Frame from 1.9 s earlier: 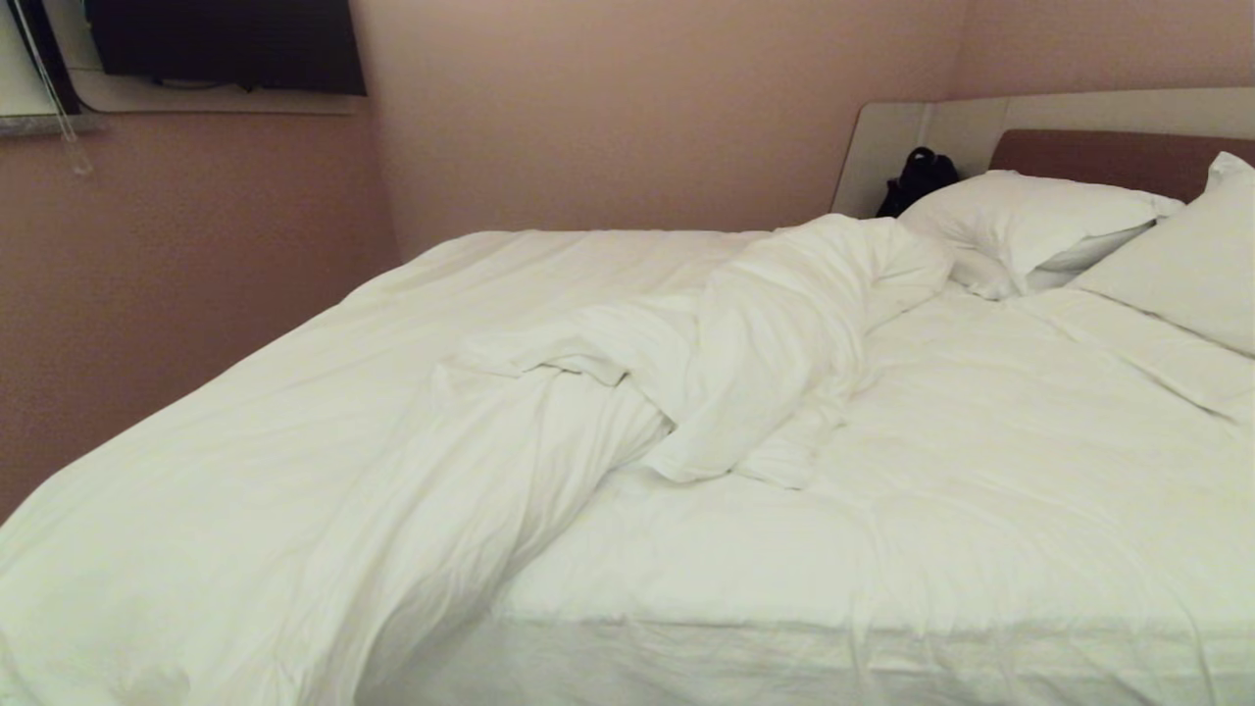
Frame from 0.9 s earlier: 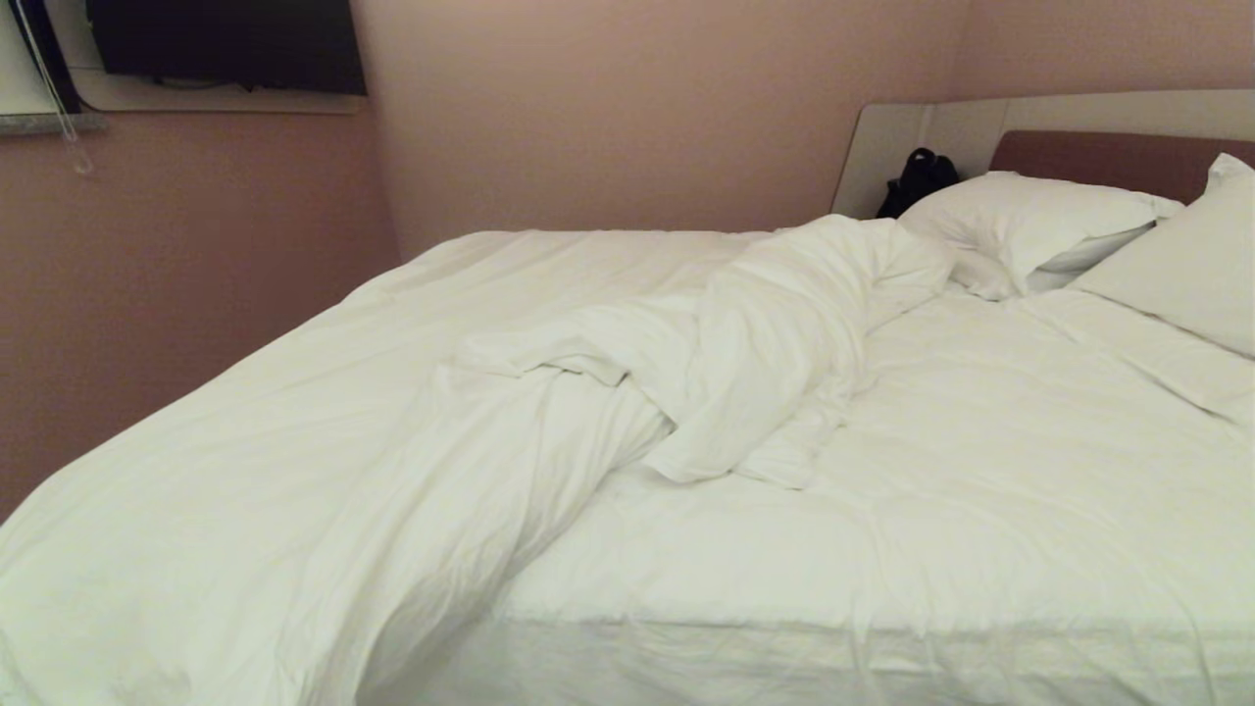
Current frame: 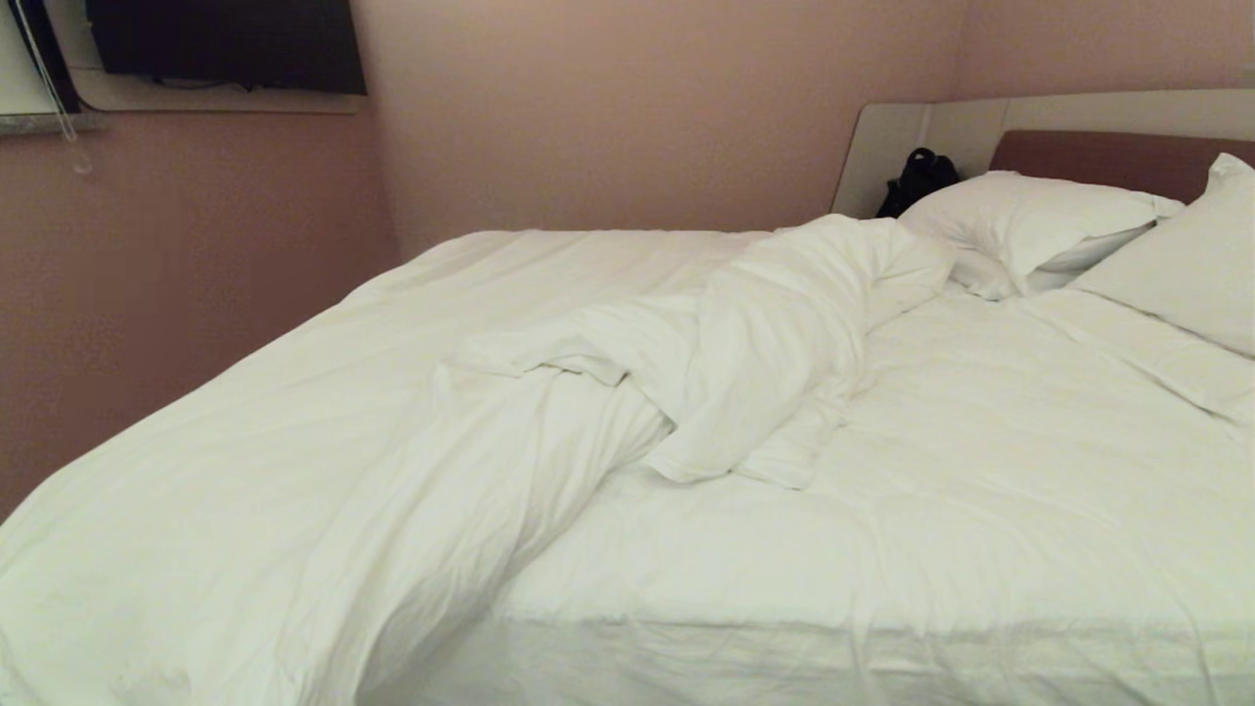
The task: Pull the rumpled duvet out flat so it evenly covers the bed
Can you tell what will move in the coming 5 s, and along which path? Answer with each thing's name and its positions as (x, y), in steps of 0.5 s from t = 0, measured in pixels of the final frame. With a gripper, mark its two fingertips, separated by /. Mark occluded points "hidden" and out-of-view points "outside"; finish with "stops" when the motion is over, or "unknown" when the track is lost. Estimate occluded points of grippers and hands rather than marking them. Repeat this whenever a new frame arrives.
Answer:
robot's right gripper: outside outside outside outside outside outside outside (1155, 524)/(1155, 524) (913, 305)/(913, 305) (817, 308)/(817, 308) (782, 368)/(811, 378)

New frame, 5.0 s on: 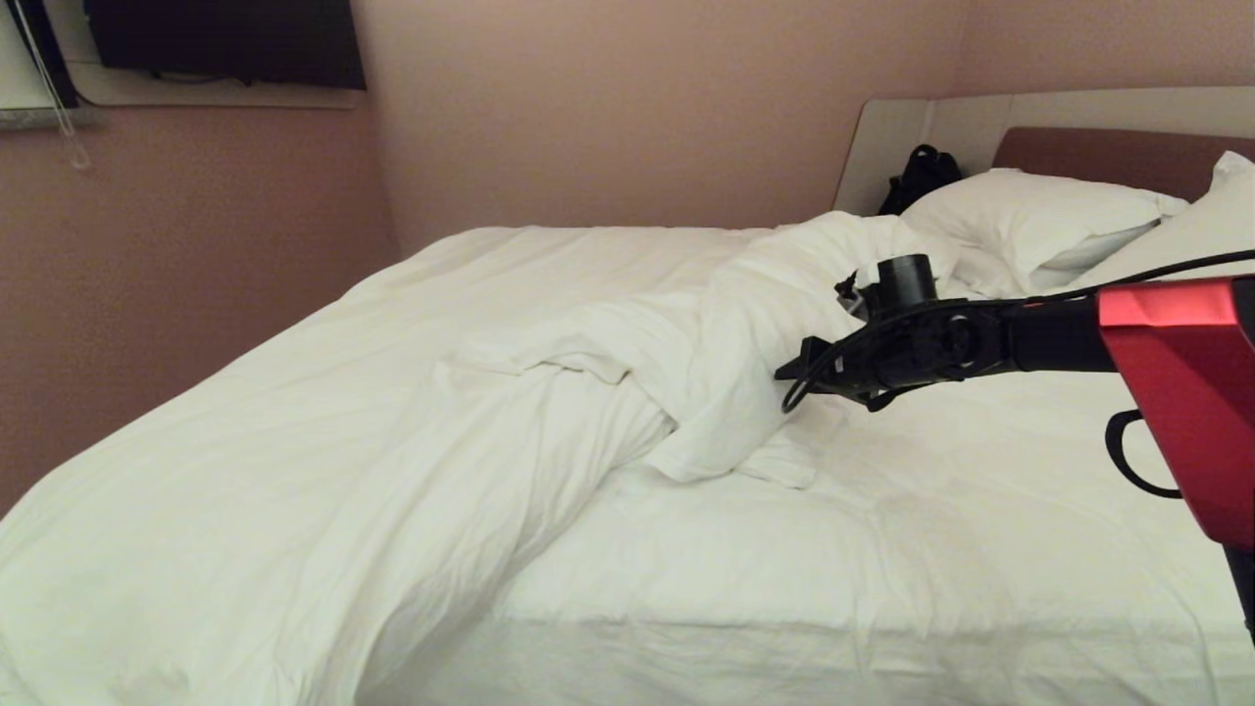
white duvet: (402, 435) (402, 435) (403, 435) (403, 434) (405, 433) (424, 426) (486, 415) (545, 439) (604, 463) (644, 480) (645, 483)
robot's right gripper: (782, 368)/(811, 378) (766, 361)/(813, 379) (745, 378)/(795, 396) (752, 378)/(778, 386) (777, 340)/(777, 340) (842, 276)/(842, 276) (1090, 162)/(1091, 162) outside outside outside outside

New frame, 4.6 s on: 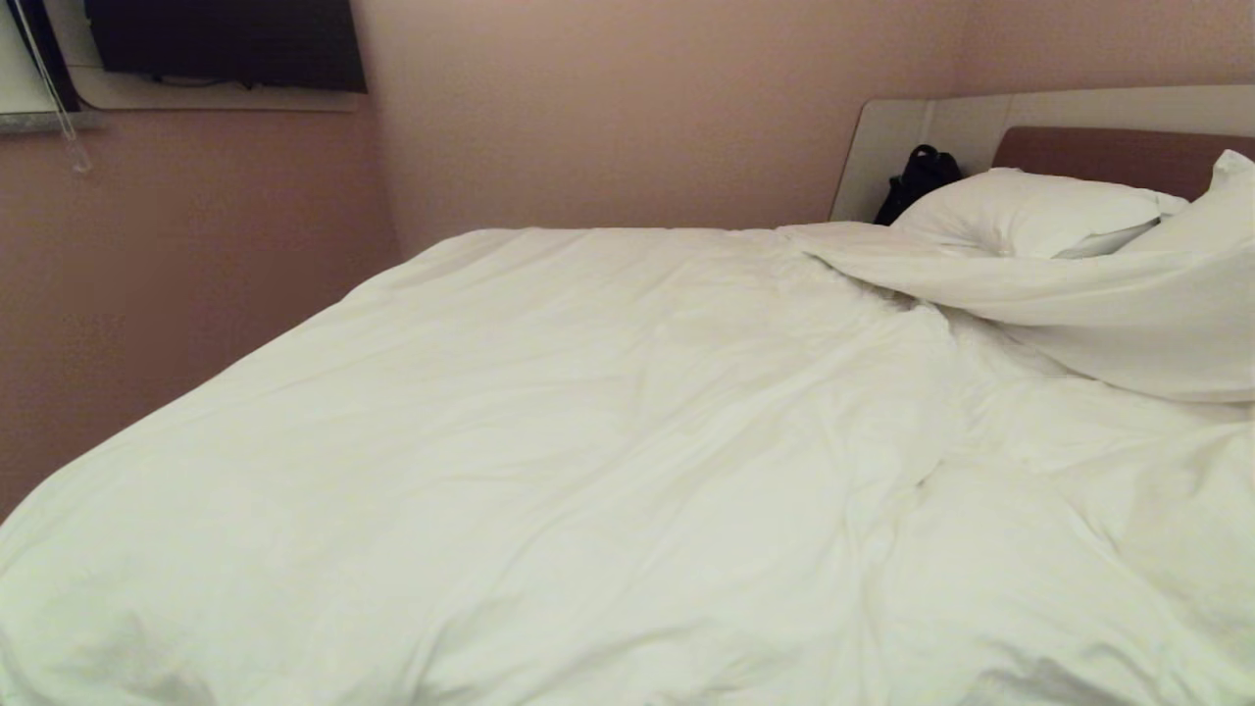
robot's right gripper: outside outside outside outside (1243, 418)/(1249, 424) (1216, 442)/outside outside (1220, 326)/outside (1071, 368)/(1071, 368) (1006, 425)/(1006, 425) (946, 459)/(982, 460)

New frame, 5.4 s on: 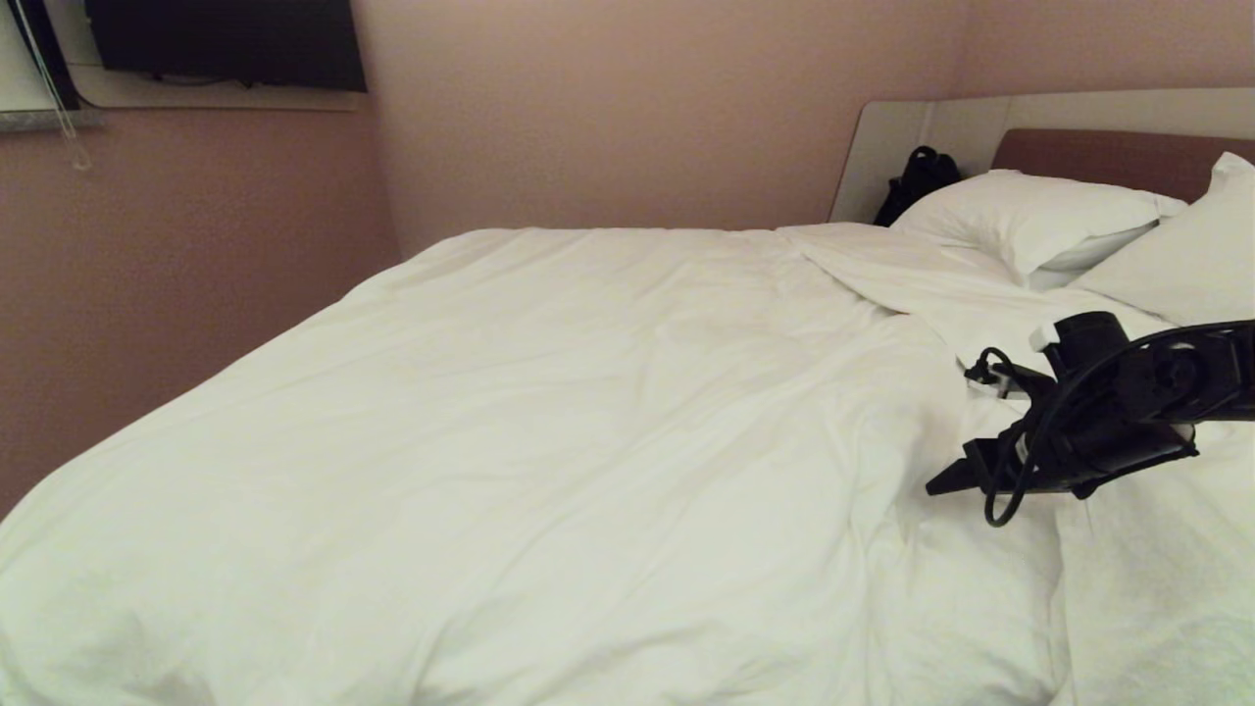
robot's right gripper: (932, 481)/(987, 478) (917, 505)/(980, 499) (903, 520)/(961, 515) (921, 514)/(941, 513) (961, 498)/(962, 498) (1035, 569)/(1036, 568) (1068, 589)/(1069, 589) (1093, 602)/(1094, 602) (1049, 596)/(1069, 595) (1039, 562)/(1105, 556) (1144, 503)/(1204, 502)

